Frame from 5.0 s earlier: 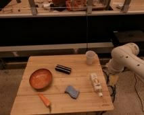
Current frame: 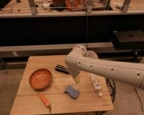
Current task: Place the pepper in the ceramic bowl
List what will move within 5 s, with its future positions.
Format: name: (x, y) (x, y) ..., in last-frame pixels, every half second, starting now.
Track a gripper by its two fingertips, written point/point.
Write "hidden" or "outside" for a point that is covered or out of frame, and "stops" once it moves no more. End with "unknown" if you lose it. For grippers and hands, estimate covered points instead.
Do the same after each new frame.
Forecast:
robot's right gripper: (76, 82)/(65, 68) (73, 82)/(61, 70) (70, 82)/(58, 71) (67, 83)/(54, 72) (63, 84)/(50, 74) (62, 85)/(49, 76) (60, 87)/(46, 77) (58, 88)/(45, 79) (57, 89)/(43, 80) (56, 90)/(43, 81) (56, 91)/(42, 82)

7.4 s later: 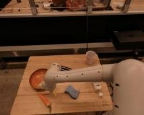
orange pepper: (45, 101) (45, 101) (45, 101) (45, 101) (45, 101) (45, 101) (46, 100) (46, 98) (46, 97) (46, 95) (46, 94)
robot's right gripper: (52, 96)/(37, 88) (51, 97)/(36, 90) (51, 97)/(36, 90) (54, 95)/(38, 92) (53, 95)/(36, 98) (52, 97)/(35, 103) (51, 98)/(34, 105) (49, 102)/(39, 106) (49, 102)/(40, 106) (46, 99)/(43, 100) (45, 96)/(44, 96)

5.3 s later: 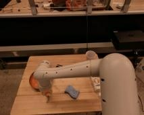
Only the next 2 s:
orange pepper: (47, 93) (47, 89) (47, 87) (39, 85) (31, 83)
robot's right gripper: (45, 94)/(44, 95) (45, 91)/(44, 91) (46, 89)/(45, 90) (39, 89)/(37, 89) (31, 88)/(30, 88)

